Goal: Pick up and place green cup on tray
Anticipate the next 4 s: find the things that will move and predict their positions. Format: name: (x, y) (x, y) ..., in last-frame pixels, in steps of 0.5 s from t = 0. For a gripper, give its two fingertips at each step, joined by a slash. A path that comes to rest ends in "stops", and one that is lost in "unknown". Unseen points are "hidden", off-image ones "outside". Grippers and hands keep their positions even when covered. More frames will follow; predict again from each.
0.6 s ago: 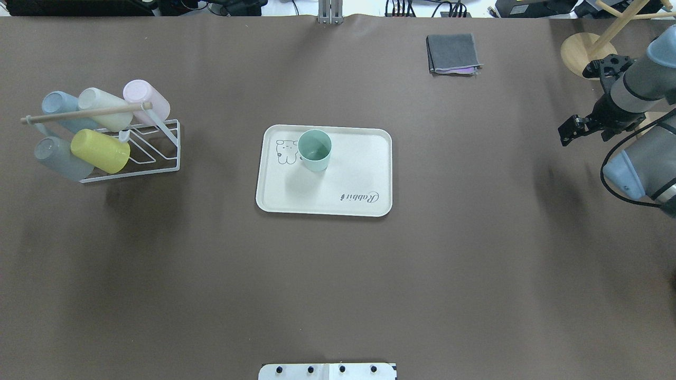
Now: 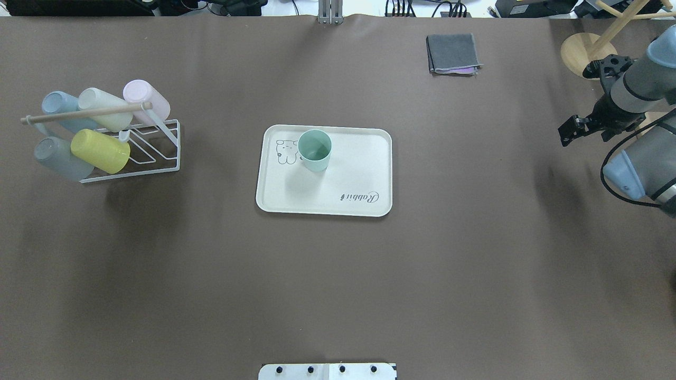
robot's right gripper: (563, 145)/(600, 140) (563, 145)/(601, 140) (562, 147)/(600, 142) (560, 151)/(597, 146) (555, 157)/(592, 151) (567, 126)/(607, 121) (639, 116)/outside outside outside

